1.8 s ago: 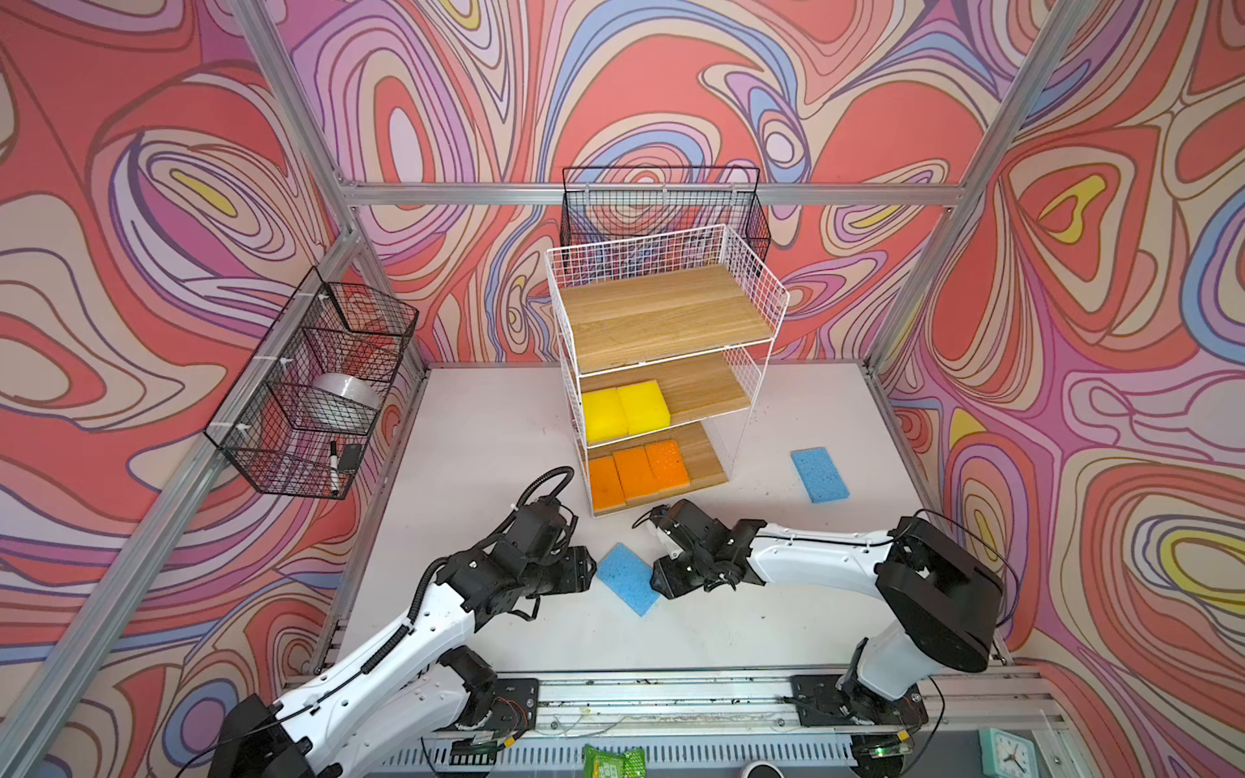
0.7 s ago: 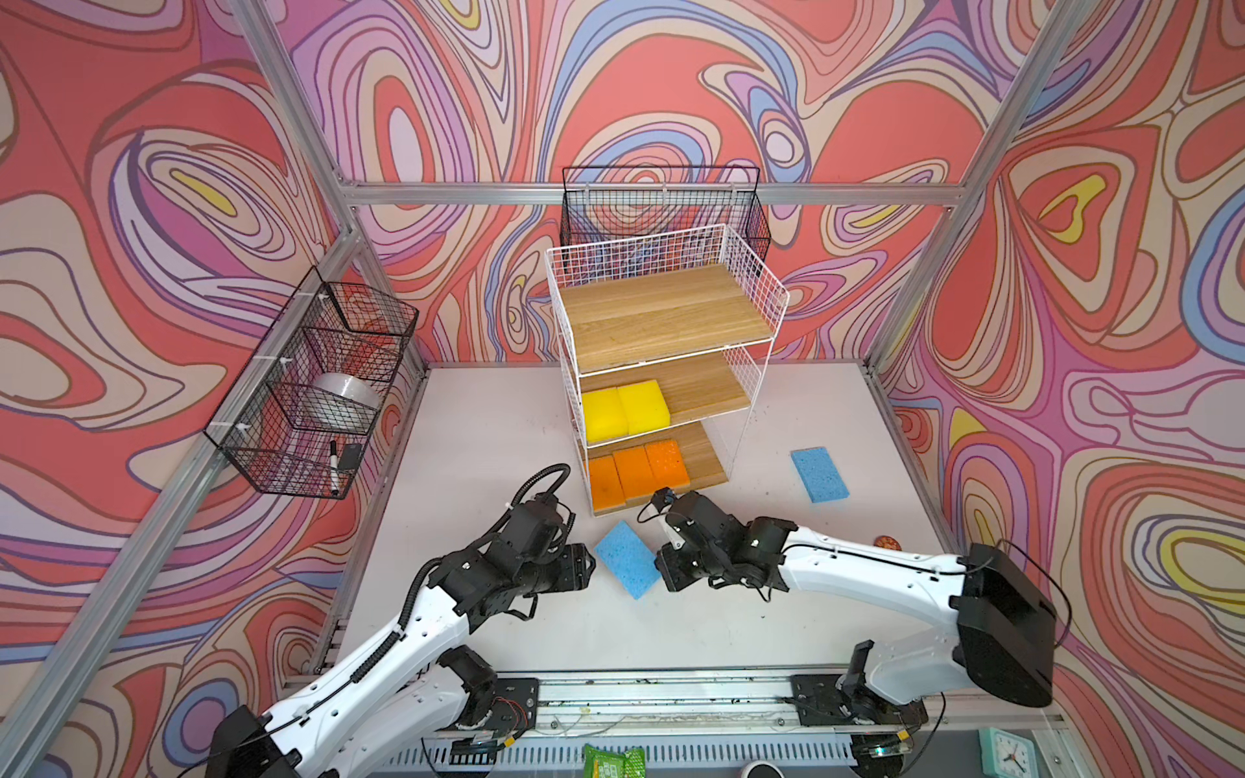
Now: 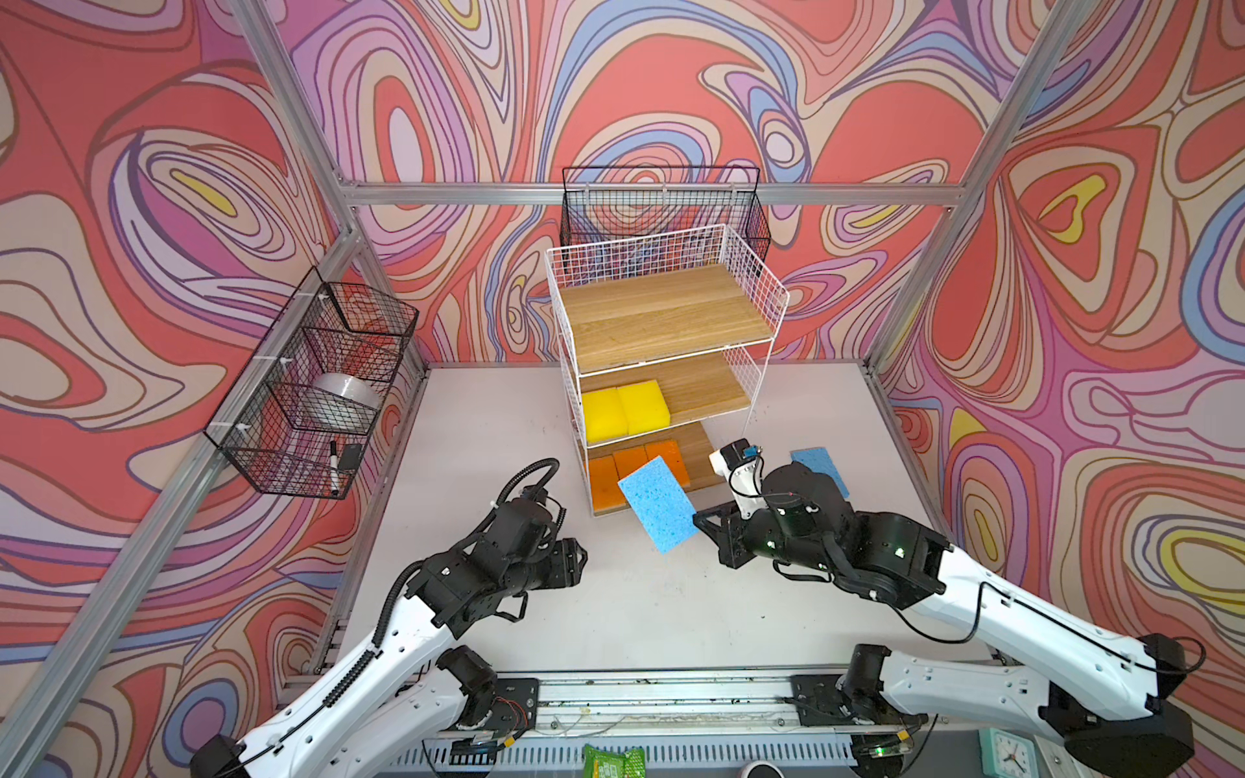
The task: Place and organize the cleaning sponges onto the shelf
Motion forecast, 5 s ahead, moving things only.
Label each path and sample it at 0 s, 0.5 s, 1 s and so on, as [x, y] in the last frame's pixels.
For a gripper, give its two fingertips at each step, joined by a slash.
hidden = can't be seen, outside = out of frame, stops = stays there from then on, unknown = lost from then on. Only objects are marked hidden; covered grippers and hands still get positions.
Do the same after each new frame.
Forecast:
blue sponge: [659, 504] [652, 424] [633, 375] [615, 327] [601, 321] [597, 320] [599, 319] [596, 317] [596, 326] stops
robot's left gripper: [555, 558]/[586, 556] [545, 494]/[580, 495] [527, 483]/[564, 485] [531, 465]/[567, 464] [529, 465]/[565, 465] [528, 470]/[564, 469] [529, 472]/[564, 471] [527, 472]/[563, 471] [527, 472]/[563, 471] [523, 472]/[569, 472] [525, 485]/[574, 485]
robot's right gripper: [694, 519]/[694, 519] [691, 445]/[691, 445] [681, 363]/[681, 363] [645, 337]/[645, 337] [633, 343]/[633, 343] [628, 343]/[628, 343] [632, 340]/[632, 340] [626, 336]/[626, 336] [621, 336]/[628, 338] [621, 335]/[640, 337] [695, 386]/[715, 386]

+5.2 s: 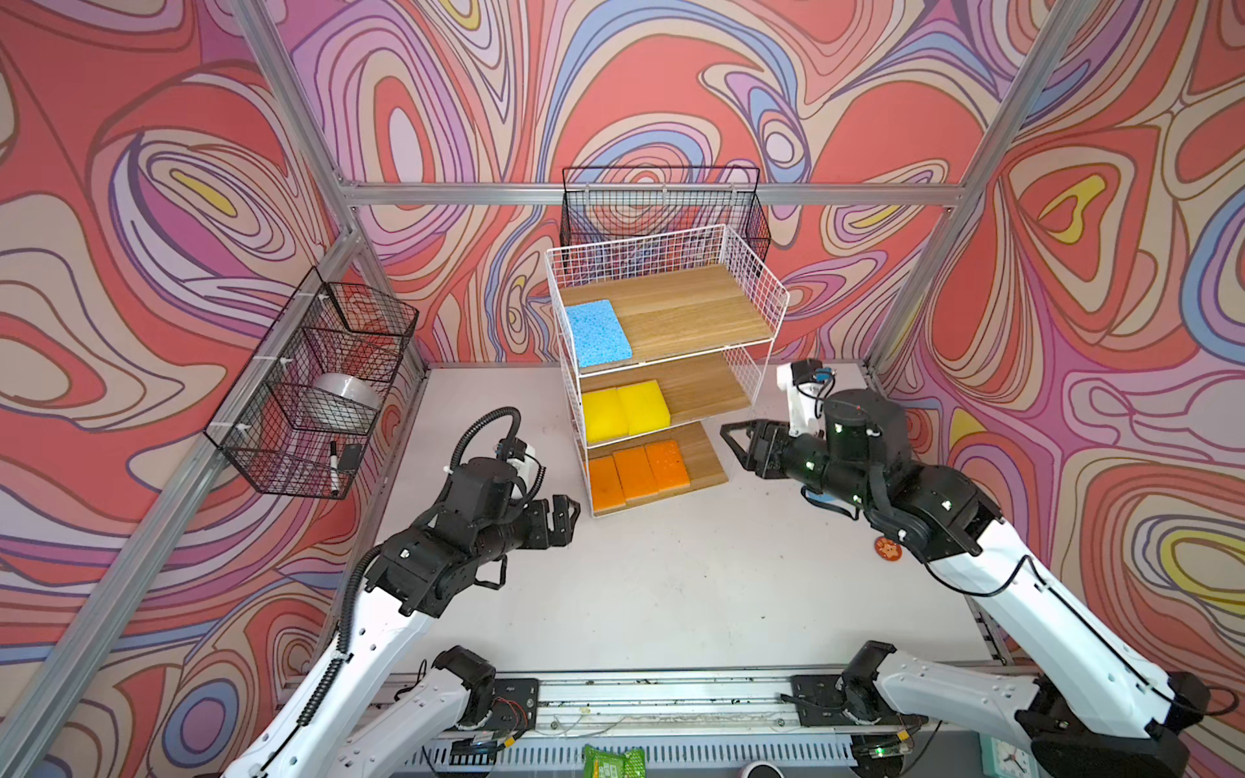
robot's left gripper: [531, 508]/[579, 508] [543, 550]/[586, 545] [547, 561]/[587, 552] [547, 573]/[586, 563] [548, 573]/[587, 563] [550, 572]/[588, 562] [550, 571]/[588, 561] [550, 571]/[588, 562] [553, 569]/[590, 559] [555, 569]/[591, 559] [556, 558]/[593, 548]
robot's right gripper: [723, 429]/[745, 430] [759, 496]/[782, 503] [823, 484]/[837, 502] [845, 472]/[858, 492] [858, 482]/[859, 484] [851, 482]/[851, 482] [838, 494]/[838, 494] [840, 488]/[846, 498] [824, 496]/[830, 504] [825, 500]/[825, 500] [837, 473]/[837, 473]

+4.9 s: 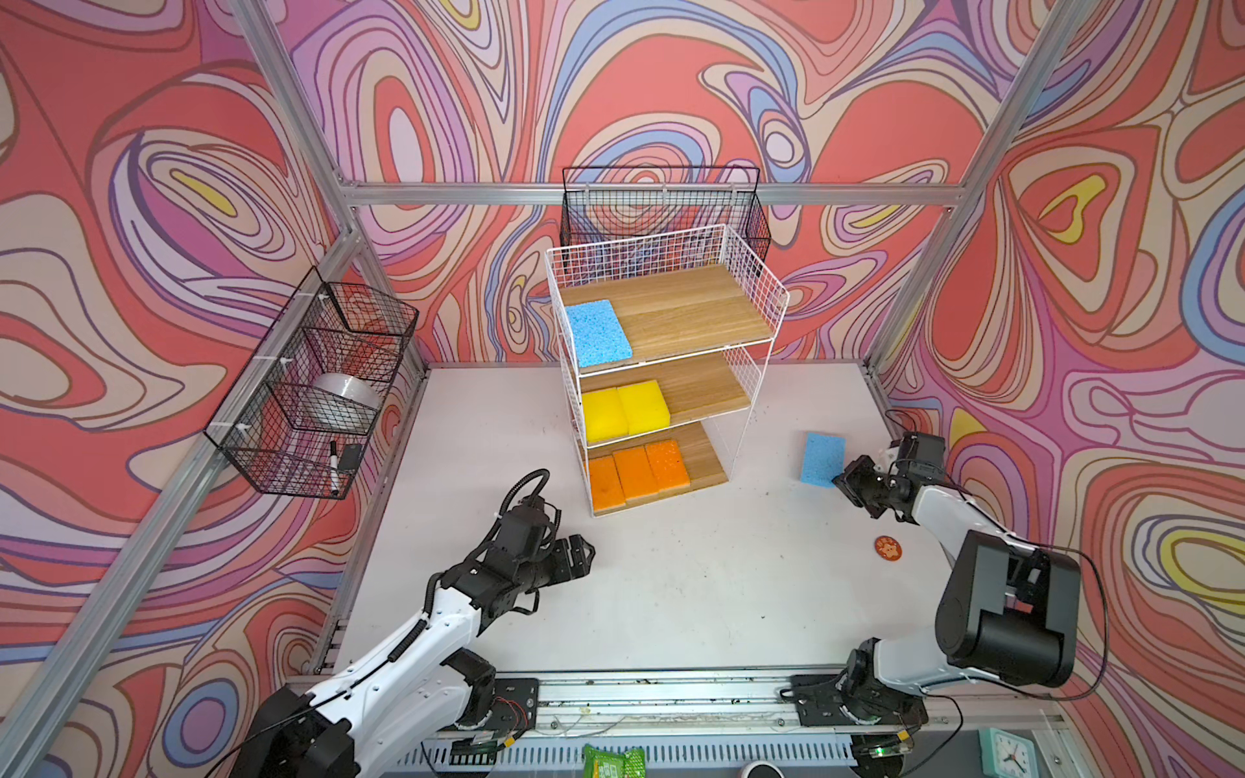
blue sponge: [821, 459] [838, 418] [858, 383] [902, 307] [873, 265] [753, 262] [691, 273] [654, 287] [647, 301] [642, 317] [642, 319]
robot's left gripper: [557, 561]/[594, 551] [551, 534]/[590, 525] [544, 521]/[585, 514] [537, 496]/[580, 490] [524, 478]/[571, 475] [523, 474]/[571, 471] [523, 477]/[571, 474] stops
robot's right gripper: [834, 480]/[834, 480] [848, 445]/[848, 445] [863, 416]/[863, 416] [905, 347]/[905, 347] [885, 310]/[885, 310] [765, 299]/[765, 299] [707, 300]/[707, 300] [685, 314]/[685, 314] [677, 327]/[677, 327] stops

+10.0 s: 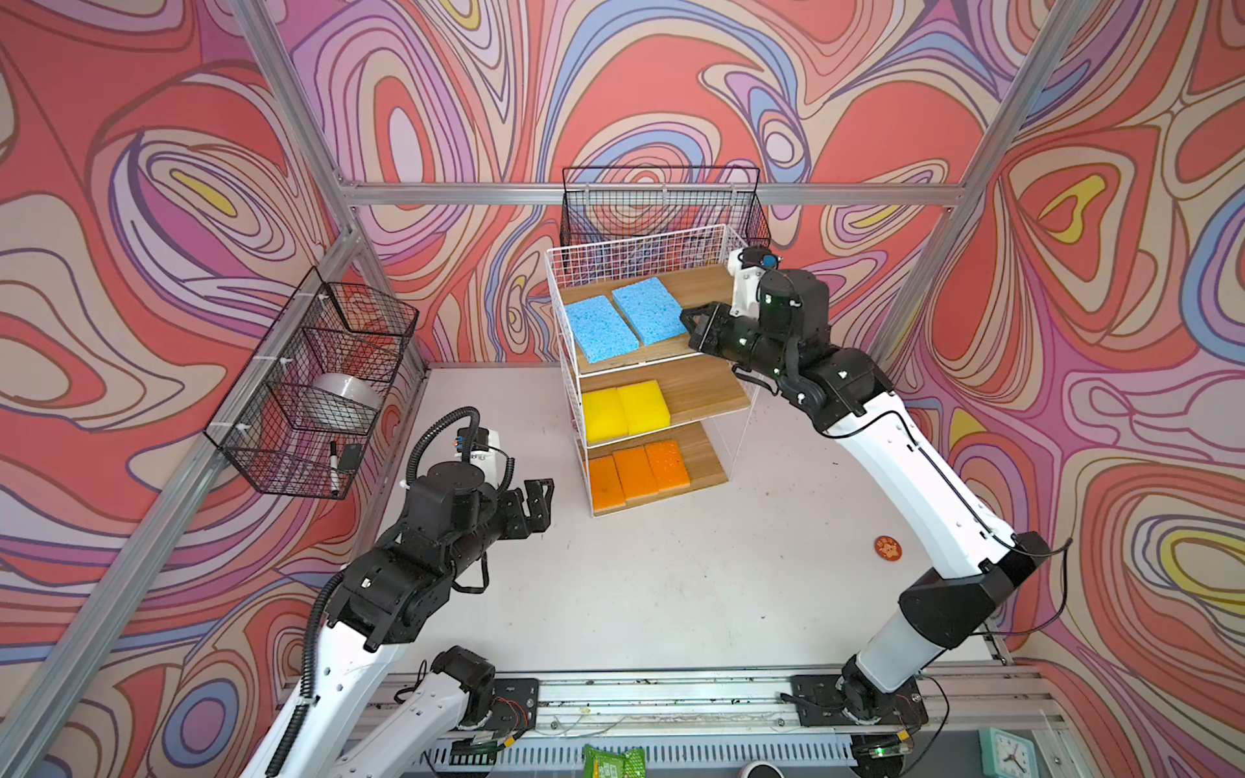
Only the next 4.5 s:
robot's left gripper: [502, 486]/[552, 483] [501, 486]/[551, 483] [499, 486]/[549, 483] [496, 487]/[550, 484] [481, 477]/[539, 469] [458, 494]/[509, 474] [443, 496]/[490, 479] [455, 477]/[499, 465] [476, 487]/[521, 483] [477, 473]/[523, 470]
robot's right gripper: [683, 313]/[683, 313] [672, 318]/[672, 318] [668, 325]/[671, 327] [664, 316]/[690, 323] [727, 373]/[760, 373] [793, 436]/[841, 451] [801, 456]/[842, 474] [798, 456]/[842, 466] [795, 453]/[839, 460] [793, 444]/[836, 451]

